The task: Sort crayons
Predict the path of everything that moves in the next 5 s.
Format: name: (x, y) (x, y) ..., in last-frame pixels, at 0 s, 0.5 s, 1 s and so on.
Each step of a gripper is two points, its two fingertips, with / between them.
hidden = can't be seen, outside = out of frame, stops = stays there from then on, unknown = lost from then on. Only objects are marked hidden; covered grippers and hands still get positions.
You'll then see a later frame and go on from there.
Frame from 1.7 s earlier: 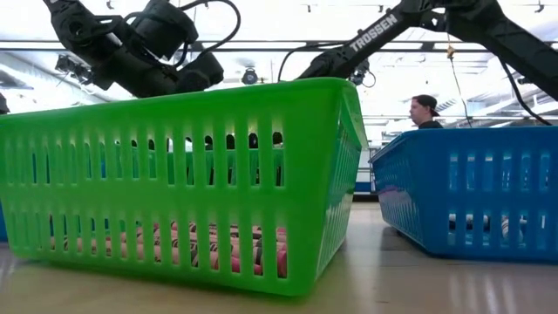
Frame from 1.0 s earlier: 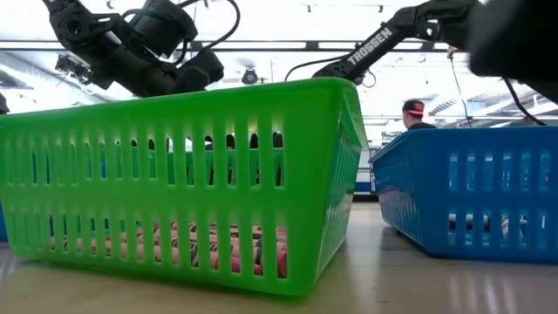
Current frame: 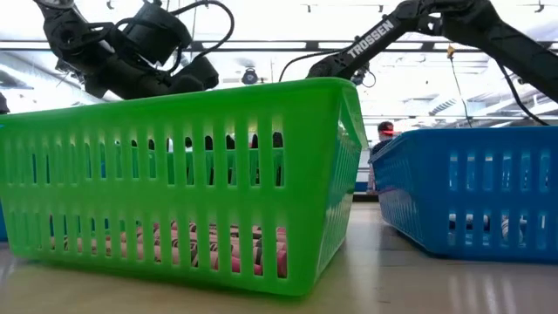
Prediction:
robot's left gripper: (237, 151)/(238, 148) (233, 158)/(235, 156) (229, 160)/(233, 159) (238, 147)/(242, 146) (237, 150)/(240, 149) (237, 151)/(239, 150) (237, 152)/(237, 152) (232, 153)/(232, 153) (177, 133)/(176, 130) (93, 116)/(92, 111) (88, 150)/(88, 146)
robot's right gripper: (304, 201)/(304, 201) (294, 181)/(294, 181) (284, 165)/(284, 165) (273, 160)/(273, 160) (262, 154)/(262, 154) (259, 150)/(259, 150) (259, 150)/(259, 150) (279, 99)/(279, 99) (308, 104)/(310, 104) (300, 98)/(302, 99) (296, 94)/(298, 96)

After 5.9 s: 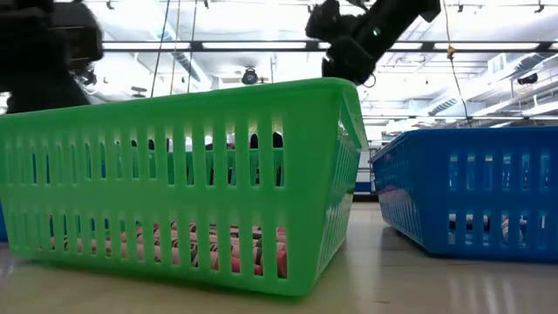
robot's left gripper: (101, 145)/(99, 127) (195, 132)/(199, 121) (233, 117)/(240, 112) (239, 119)/(245, 114) stops
robot's right gripper: (303, 111)/(303, 111) (327, 140)/(327, 137) (338, 149)/(339, 146) (330, 158)/(332, 157) (304, 188)/(306, 188) (300, 199)/(306, 197) (302, 194)/(310, 193) (306, 196)/(313, 195) (310, 201)/(317, 201) (307, 196)/(312, 194) (308, 195)/(313, 193)

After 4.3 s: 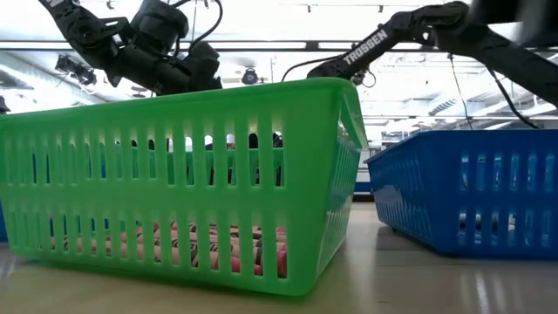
blue plastic basket: (479, 192) (479, 192) (468, 192) stops
pink crayon: hidden hidden hidden hidden (354, 207) (357, 207) (360, 208) (361, 208) hidden (277, 137) (271, 134)
robot's right gripper: (310, 198)/(315, 195) (309, 196)/(315, 194) (311, 204)/(315, 203) (315, 194)/(319, 194) (328, 187)/(328, 186) (354, 218)/(349, 215) (355, 221)/(351, 219) (349, 215)/(349, 214) (326, 178)/(326, 177) (286, 146)/(286, 146) (269, 133)/(269, 133)

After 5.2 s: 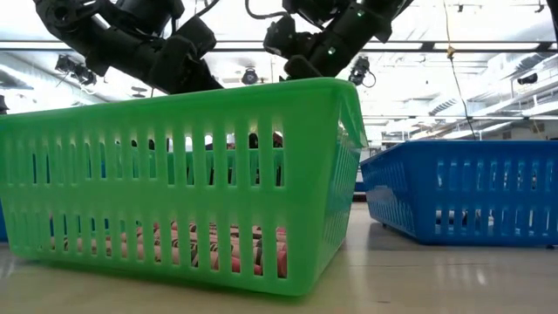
pink crayon: (269, 133) hidden hidden hidden hidden (69, 91) hidden hidden hidden hidden hidden
robot's left gripper: (245, 111)/(243, 107) (245, 110)/(244, 107) (247, 104)/(247, 103) (217, 98)/(216, 95) (118, 91)/(113, 86) (76, 76)/(68, 70) (36, 107)/(29, 101) (46, 141)/(35, 134) (64, 153)/(38, 137) (111, 107)/(89, 92) (178, 47)/(168, 38)
robot's right gripper: (263, 128)/(263, 128) (252, 116)/(252, 116) (250, 115)/(251, 116) (285, 120)/(287, 122) (287, 113)/(289, 114) (285, 106)/(287, 107) (282, 105)/(285, 105) (279, 102)/(282, 103) (281, 104)/(283, 104) (297, 106)/(298, 105) (335, 92)/(336, 91)

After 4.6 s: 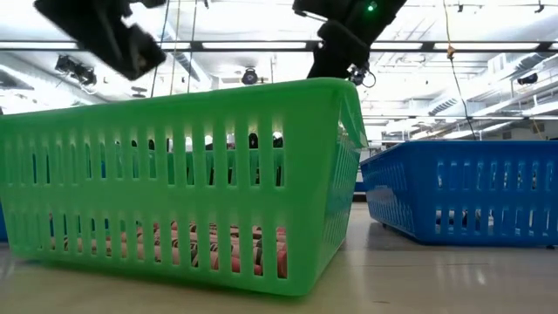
robot's left gripper: (131, 85)/(114, 71) (189, 41)/(180, 33) (210, 49)/(210, 47) (193, 56)/(196, 54) (172, 82)/(176, 78) (164, 95)/(169, 91) stops
robot's right gripper: (298, 104)/(300, 102) (343, 87)/(344, 87) (369, 67)/(370, 68) (393, 70)/(395, 72) (405, 87)/(408, 89) (406, 92)/(409, 94) (415, 95)/(418, 98) stops

